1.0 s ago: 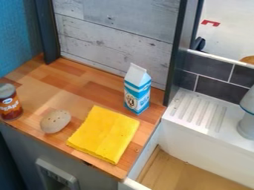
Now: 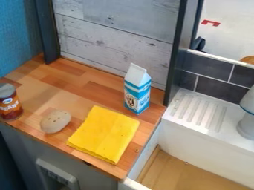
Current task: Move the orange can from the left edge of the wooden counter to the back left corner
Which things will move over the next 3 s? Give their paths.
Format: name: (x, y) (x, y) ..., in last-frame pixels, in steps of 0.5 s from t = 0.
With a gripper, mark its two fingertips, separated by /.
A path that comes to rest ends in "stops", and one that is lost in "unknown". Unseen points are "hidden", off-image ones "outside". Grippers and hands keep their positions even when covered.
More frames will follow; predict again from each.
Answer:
orange can: (8, 102) (12, 98) (23, 88) (40, 79) stops
black robot gripper: outside (0, 103)/(0, 96) (20, 94)/(3, 87) (42, 71)/(25, 67) (47, 65)/(33, 61) (28, 51)/(12, 44) (13, 65)/(0, 56)

